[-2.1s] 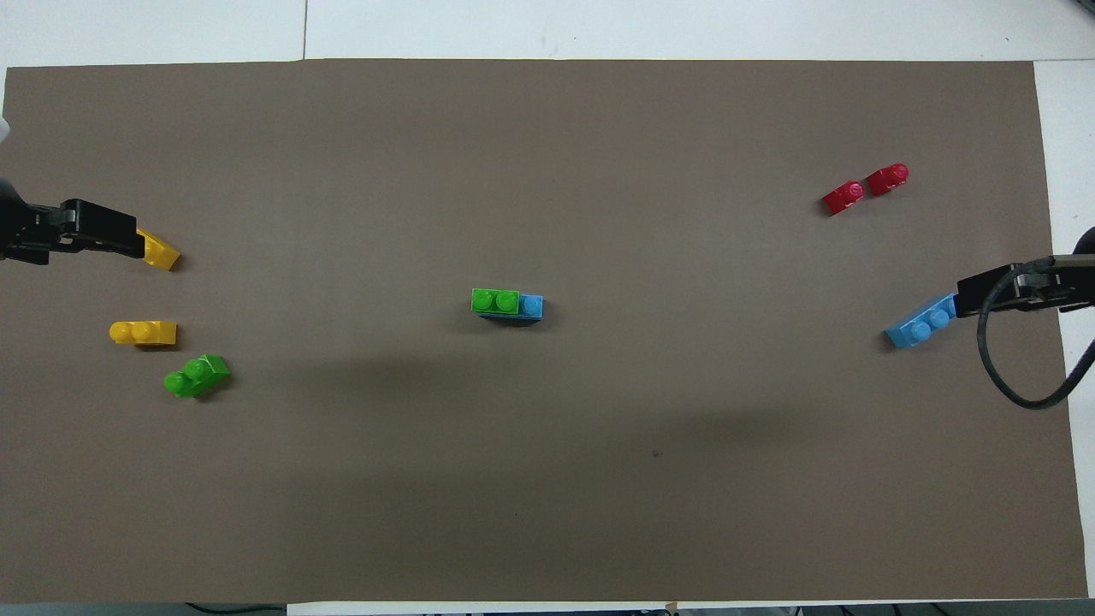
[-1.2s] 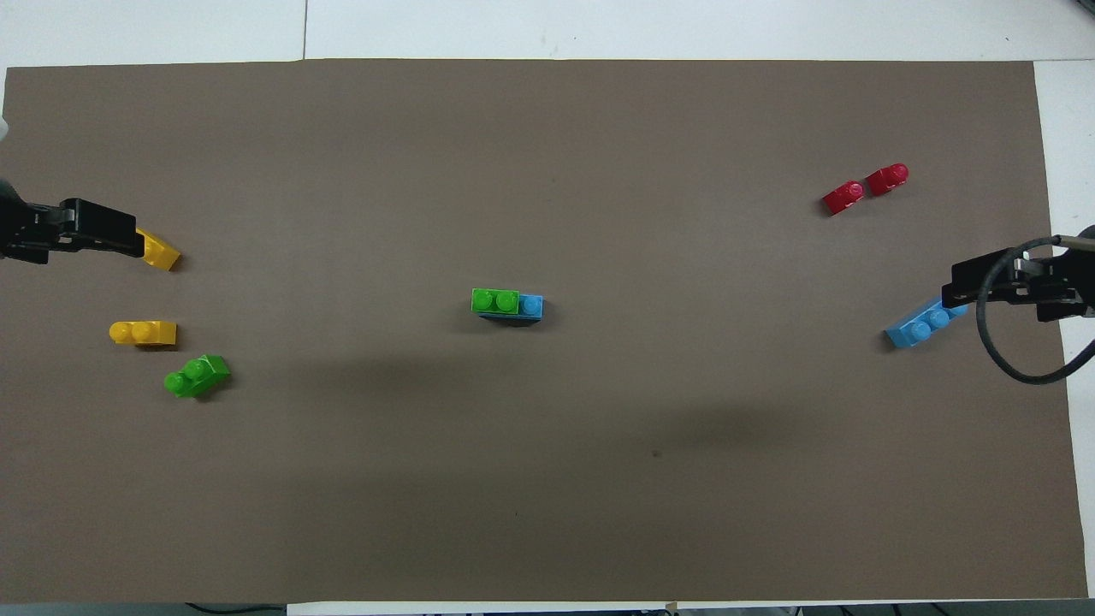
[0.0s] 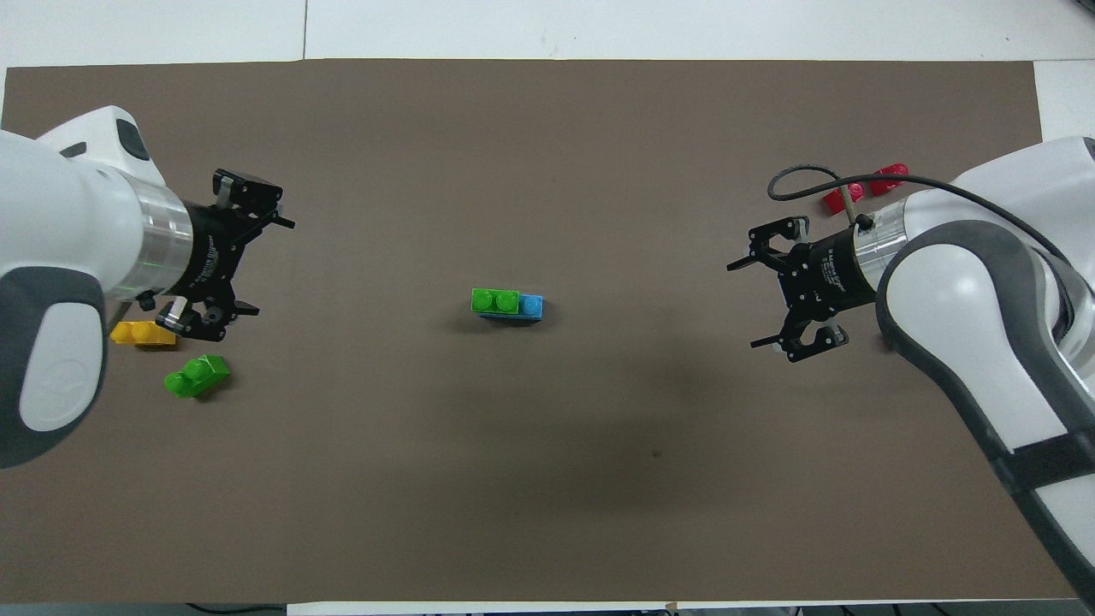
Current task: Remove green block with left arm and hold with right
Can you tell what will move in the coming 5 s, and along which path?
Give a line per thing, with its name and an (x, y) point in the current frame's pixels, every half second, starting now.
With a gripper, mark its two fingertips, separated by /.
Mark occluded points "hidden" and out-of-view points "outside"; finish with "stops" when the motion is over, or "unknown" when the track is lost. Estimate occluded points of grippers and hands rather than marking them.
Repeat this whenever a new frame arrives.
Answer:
robot's left gripper: (278, 222)/(245, 301) (360, 259)/(345, 338) (418, 262)/(410, 335) (435, 252)/(436, 321) (444, 245)/(448, 312) (466, 257)/(470, 321) (483, 268)/(489, 331) (487, 274)/(493, 337) (485, 276)/(491, 338) (485, 276)/(491, 338) (480, 284)/(487, 345)
robot's right gripper: (756, 339)/(734, 270) (666, 328)/(656, 260) (620, 332)/(615, 269) (573, 337)/(572, 276) (555, 341)/(556, 281) (536, 337)/(538, 278) (531, 337)/(534, 278) (534, 331)/(538, 276) (524, 329)/(527, 283) (519, 317)/(519, 295) (515, 320)/(514, 298)

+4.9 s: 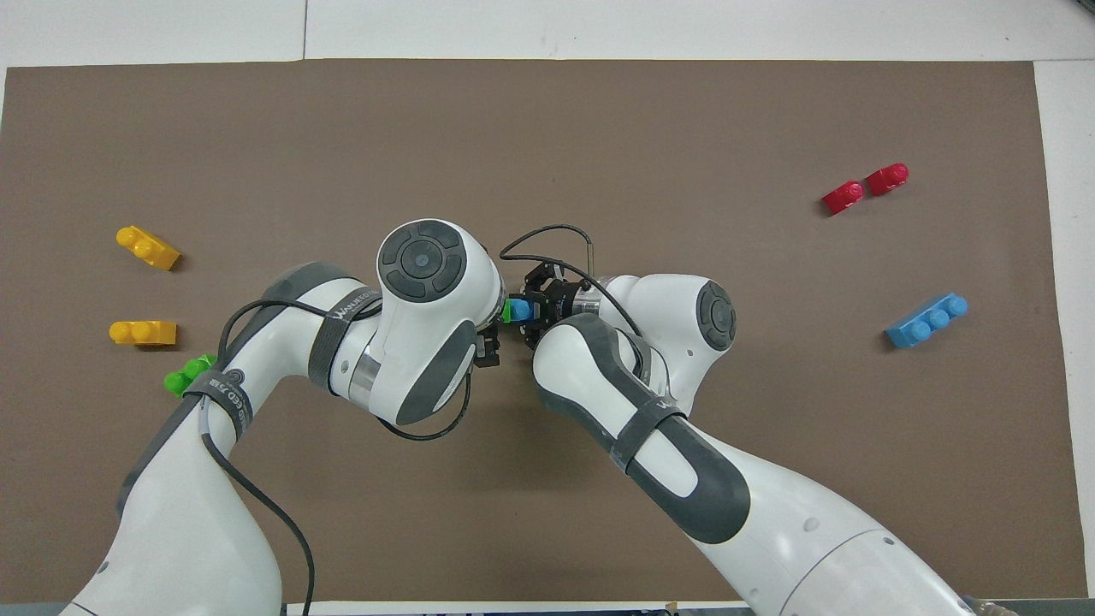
green block: (489, 308) (489, 308) (481, 295) (414, 279) (314, 277) (271, 275) (247, 271) stops
long blue block: (506, 310) (506, 310) (506, 310) (512, 299) (564, 262) (639, 253) (777, 274) (848, 277) (853, 274) (853, 281) (852, 285)
robot's left gripper: (482, 281)/(488, 343) (480, 293)/(485, 335) (472, 287)/(476, 310) (411, 269)/(410, 296) (306, 260)/(295, 284) (244, 250)/(231, 272) (250, 254)/(237, 273) (242, 254)/(229, 273) (247, 249)/(229, 273) (252, 235)/(215, 282) (225, 218)/(183, 269)
robot's right gripper: (515, 320)/(514, 298) (515, 320)/(514, 298) (515, 318)/(514, 296) (521, 309)/(521, 287) (581, 270)/(580, 248) (712, 265)/(708, 242) (802, 289)/(795, 267) (861, 283)/(852, 262) (863, 279)/(853, 258) (865, 284)/(855, 264) (861, 289)/(852, 270)

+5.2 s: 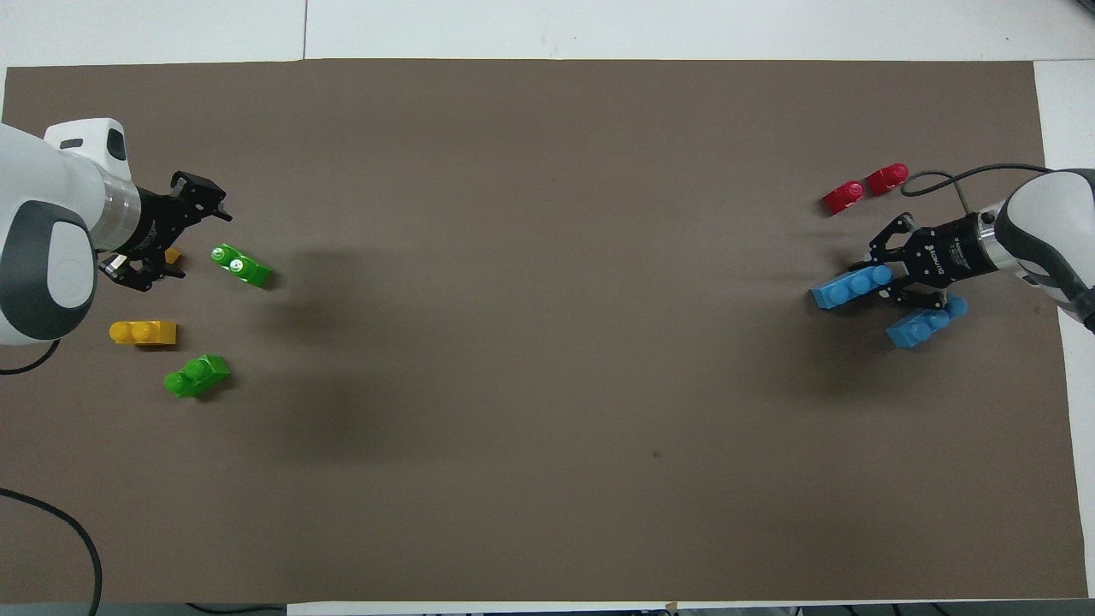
robot's left gripper: (212, 210)/(168, 264) (174, 195)/(109, 240) (131, 245)/(44, 271) (123, 277)/(31, 288) (108, 273)/(12, 279) (106, 275)/(10, 282) (112, 290)/(17, 296) stops
robot's right gripper: (861, 289)/(852, 270) (864, 303)/(843, 262) (872, 305)/(845, 253) (892, 298)/(862, 245) (926, 295)/(883, 242) (959, 283)/(905, 230) (1018, 288)/(944, 251) (1053, 279)/(968, 263) (1066, 269)/(976, 257) (1078, 265)/(984, 255) (1079, 263)/(985, 255)

